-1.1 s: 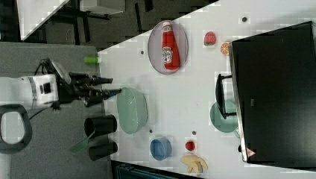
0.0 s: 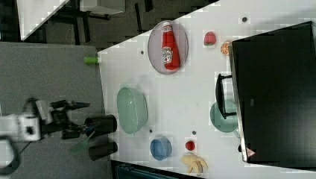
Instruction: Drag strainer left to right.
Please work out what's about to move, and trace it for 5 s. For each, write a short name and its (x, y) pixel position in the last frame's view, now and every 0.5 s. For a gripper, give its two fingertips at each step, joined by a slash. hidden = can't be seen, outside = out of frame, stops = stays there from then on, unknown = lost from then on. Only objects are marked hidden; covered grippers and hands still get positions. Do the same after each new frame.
green oval strainer: (132, 110) (132, 110) (132, 110) (135, 110) (139, 110) (147, 109) (161, 106) (172, 106) (183, 105) (187, 105) (188, 105)
black robot gripper: (90, 105)/(100, 124) (106, 105)/(113, 123) (122, 105)/(126, 121) (133, 104)/(135, 121) (141, 102)/(143, 122) (152, 99)/(153, 121) (167, 94)/(168, 117) (181, 92)/(182, 116) (195, 90)/(195, 115) (189, 91)/(192, 115) (161, 91)/(169, 113)

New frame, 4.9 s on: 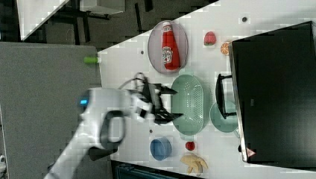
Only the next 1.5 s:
black robot gripper: (178, 92)/(183, 115) (119, 91)/(129, 113) (102, 108)/(108, 133) (110, 110)/(120, 132)

